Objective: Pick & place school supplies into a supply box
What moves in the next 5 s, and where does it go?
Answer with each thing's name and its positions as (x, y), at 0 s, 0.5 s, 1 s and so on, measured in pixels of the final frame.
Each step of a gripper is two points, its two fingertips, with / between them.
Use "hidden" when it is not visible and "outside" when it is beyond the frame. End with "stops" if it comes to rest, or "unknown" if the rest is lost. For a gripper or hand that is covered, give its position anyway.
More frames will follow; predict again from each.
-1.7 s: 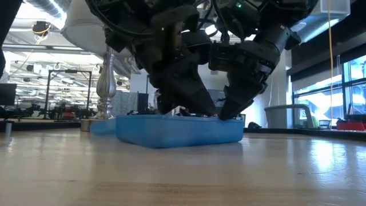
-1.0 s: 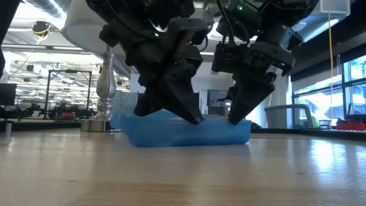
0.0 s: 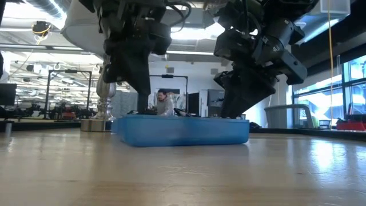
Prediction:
blue plastic supply box: (181, 130) (189, 131) (197, 132) (206, 132) (208, 134) stops
black pen: (186, 116) (194, 115) (201, 115) (207, 115) (209, 114) stops
dark sharpened pencil: (194, 121) (202, 121) (210, 121) (216, 122) stops
robot's left gripper: (147, 95)/(147, 95) (149, 93)/(149, 93) (150, 94)/(150, 93) (149, 93)/(150, 93) (147, 91)/(147, 91) (157, 70)/(157, 70) (151, 89)/(147, 85) (155, 104)/(151, 100) (149, 129)/(145, 128) (146, 129)/(146, 129) (141, 131)/(141, 131)
robot's right gripper: (231, 117)/(224, 117) (234, 117)/(227, 119) (247, 118)/(238, 121) (257, 117)/(247, 121) (259, 119)/(249, 125) (244, 94)/(237, 100) (240, 93)/(234, 99) (239, 90)/(234, 95) (238, 86)/(234, 91) (249, 83)/(250, 89) (271, 122)/(270, 125)

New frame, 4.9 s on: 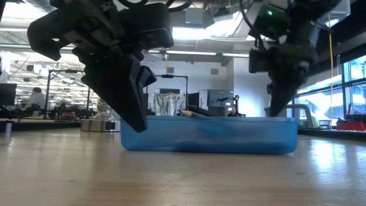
blue plastic supply box: (209, 134) (209, 127) (208, 120) (208, 113) (213, 101) (221, 101) (222, 101) (221, 102) (218, 101) stops
black pen: (209, 114) (211, 113) (214, 113) (216, 113) (213, 116) (222, 114) (223, 116) (219, 116) (216, 116) stops
dark sharpened pencil: (214, 122) (215, 122) (215, 122) (215, 122) (221, 123) (230, 121) (231, 122) (224, 123) (218, 123) (214, 123) (214, 123)
robot's left gripper: (142, 131)/(141, 131) (141, 131)/(141, 131) (142, 131)/(142, 131) (140, 132)/(140, 132) (148, 131)/(148, 131) (160, 126)/(160, 126) (164, 124)/(164, 123) (176, 118)/(174, 116) (187, 107)/(186, 103) (189, 105)/(188, 104) (192, 93)/(189, 87)
robot's right gripper: (272, 113)/(271, 116) (267, 135)/(264, 135) (253, 140)/(251, 139) (233, 118)/(232, 117) (233, 99)/(231, 101) (243, 75)/(238, 82) (244, 75)/(239, 82) (245, 76)/(240, 83) (247, 80)/(242, 87) stops

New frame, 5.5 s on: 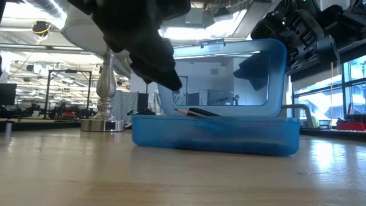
blue plastic supply box: (217, 101) (217, 102) (217, 105) (217, 111) (216, 123) (217, 126) (219, 128) (222, 125) (222, 126) stops
black pen: (213, 116) (213, 116) (213, 116) (213, 116) (213, 116) (214, 117) (217, 118) (221, 117) (221, 117) (221, 117) (224, 120)
dark sharpened pencil: (214, 123) (214, 123) (214, 123) (214, 123) (214, 123) (215, 124) (218, 126) (222, 125) (222, 125) (222, 125) (226, 127)
robot's left gripper: (179, 87)/(171, 71) (96, 47)/outside outside outside (202, 27)/outside (175, 83)/(179, 54) (172, 92)/(179, 61) (199, 83)/(206, 53) (194, 98)/(201, 80) (173, 105)/(180, 93) (166, 108)/(172, 92)
robot's right gripper: (240, 68)/(235, 75) (256, 58)/(247, 67) (264, 55)/(254, 64) (272, 73)/(261, 81) (268, 95)/(257, 102) (274, 113)/(262, 118) (276, 114)/(265, 119) (264, 83)/(255, 90) (255, 77)/(246, 81) (218, 59)/(213, 65) (215, 107)/(209, 108)

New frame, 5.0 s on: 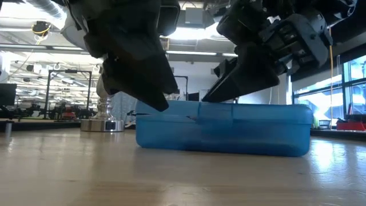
blue plastic supply box: (224, 128) (232, 128) (249, 127) (262, 127) (263, 129) (261, 129) (261, 129) (252, 129) (234, 128) stops
black pen: (224, 120) (234, 120) (252, 120) (265, 120) (265, 121) (264, 122) (265, 122) (257, 122) (240, 121) stops
dark sharpened pencil: (226, 127) (236, 128) (255, 127) (268, 127) (269, 127) (267, 128) (269, 129) (261, 128) (244, 127) stops
robot's left gripper: (166, 108)/(172, 92) (166, 109)/(175, 96) (163, 110)/(172, 98) (189, 94)/(201, 82) (199, 107)/(206, 101) (188, 121)/(195, 115) (187, 124)/(192, 118) (181, 100)/(183, 93) (163, 27)/(163, 17) (133, 27)/(130, 16) (111, 46)/(108, 36)
robot's right gripper: (215, 107)/(209, 108) (227, 110)/(218, 111) (250, 123)/(237, 122) (254, 68)/(242, 73) (280, 96)/(273, 99) (287, 113)/(281, 113) (286, 122)/(280, 121) (266, 81)/(262, 83) (297, 35)/(291, 41) (309, 17)/(299, 27) (313, 25)/(305, 34)

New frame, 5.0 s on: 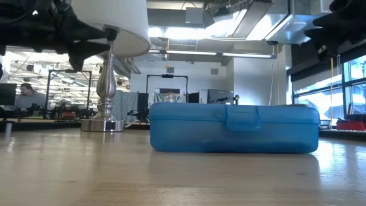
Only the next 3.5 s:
robot's left gripper: (111, 46)/(108, 36) (102, 57)/(101, 48) (99, 60)/(98, 52) stops
robot's right gripper: (313, 25)/(305, 34) (305, 33)/(298, 41) (302, 38)/(295, 46) stops

